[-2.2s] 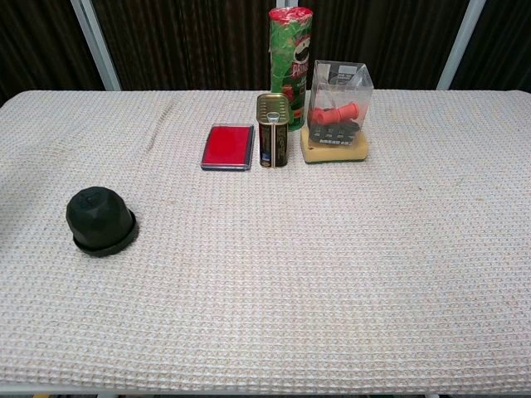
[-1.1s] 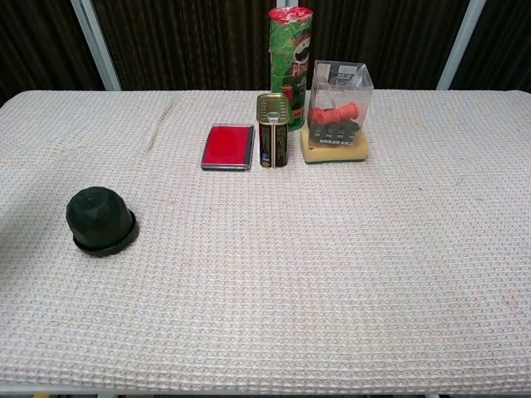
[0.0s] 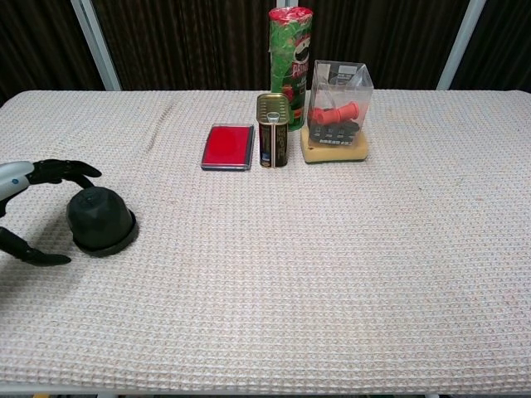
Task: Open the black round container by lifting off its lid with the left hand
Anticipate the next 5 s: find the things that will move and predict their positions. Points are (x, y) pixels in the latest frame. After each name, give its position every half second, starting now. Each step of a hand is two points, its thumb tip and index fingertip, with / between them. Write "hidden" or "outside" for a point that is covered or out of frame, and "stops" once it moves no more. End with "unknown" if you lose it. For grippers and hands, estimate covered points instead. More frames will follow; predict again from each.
black dome-shaped lid: (100, 218) (100, 218) (100, 218) (100, 218) (100, 218) (99, 218) (97, 212) (91, 193) (72, 77) (90, 30) (111, 19)
black round container base: (105, 231) (105, 231) (105, 231) (105, 231) (105, 231) (105, 231) (103, 225) (99, 206) (82, 93) (97, 44) (114, 31)
left robot hand: (71, 260)/(101, 174) (88, 260)/(118, 176) (96, 261)/(126, 180) (100, 262)/(130, 183) (102, 264)/(132, 185) (104, 260)/(132, 184) (105, 252)/(130, 185) (100, 234)/(122, 180) (86, 129)/(112, 71) (102, 81)/(129, 23) (119, 67)/(146, 11)

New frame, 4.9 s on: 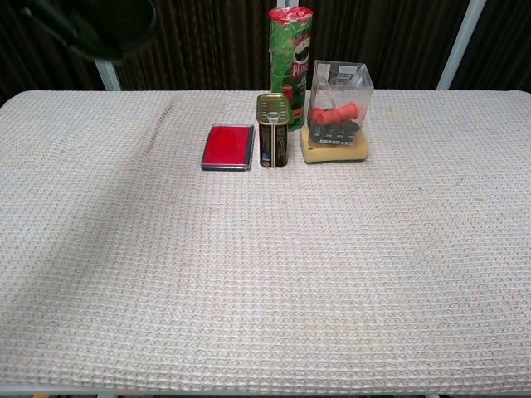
black dome-shaped lid: (112, 10) (105, 56) (130, 112) (212, 109) (81, 63) (231, 153) (155, 131) (171, 149) (153, 126) (192, 157) (109, 119)
black round container base: (115, 22) (109, 70) (134, 128) (217, 125) (84, 75) (235, 170) (158, 146) (174, 165) (157, 140) (197, 172) (112, 132)
left robot hand: (120, 57)/(148, 0) (113, 105)/(139, 56) (129, 156)/(158, 95) (207, 163)/(250, 95) (86, 102)/(105, 51) (223, 208)/(267, 131) (150, 174)/(185, 116) (163, 195)/(202, 134) (151, 169)/(179, 109) (187, 209)/(227, 141) (109, 158)/(131, 100)

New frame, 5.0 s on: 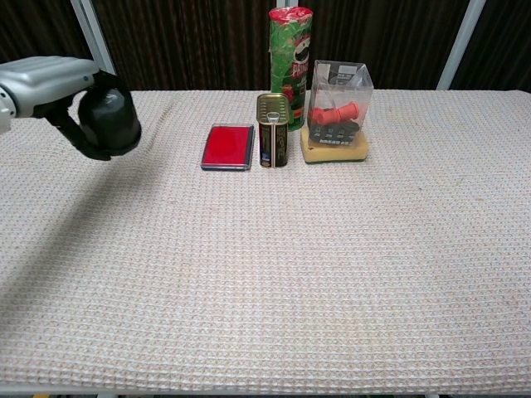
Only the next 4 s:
black dome-shaped lid: (109, 119) (154, 164) (145, 178) (147, 194) (149, 194) (154, 194) (140, 151) (112, 156) (107, 166)
black round container base: (112, 132) (158, 177) (149, 192) (154, 206) (154, 206) (157, 211) stops
left robot hand: (109, 158)/(131, 100) (155, 208)/(183, 153) (147, 216)/(169, 163) (149, 221)/(179, 158) (145, 219)/(176, 153) (147, 212)/(175, 152) (135, 170)/(159, 109) (102, 152)/(124, 86) outside

